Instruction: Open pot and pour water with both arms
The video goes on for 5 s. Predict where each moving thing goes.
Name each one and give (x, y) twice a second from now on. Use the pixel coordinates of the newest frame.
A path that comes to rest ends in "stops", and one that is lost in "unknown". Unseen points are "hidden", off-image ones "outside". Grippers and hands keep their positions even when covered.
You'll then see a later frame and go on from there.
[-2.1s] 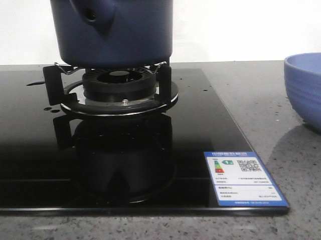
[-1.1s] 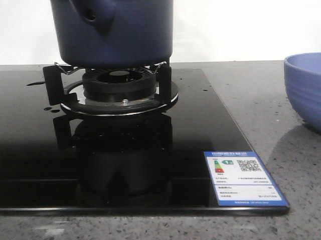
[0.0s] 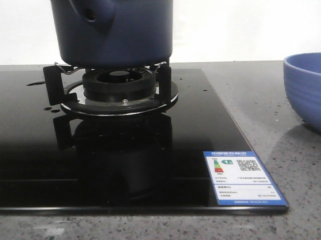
light blue bowl: (305, 89) (305, 89) (304, 89) (302, 55) hidden hidden hidden hidden hidden hidden hidden

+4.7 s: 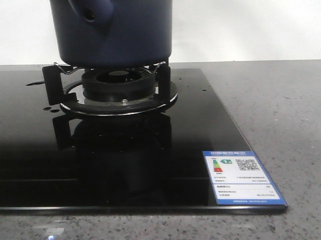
light blue bowl: hidden hidden hidden hidden (293, 40) (296, 76) (297, 82) (300, 88) stops

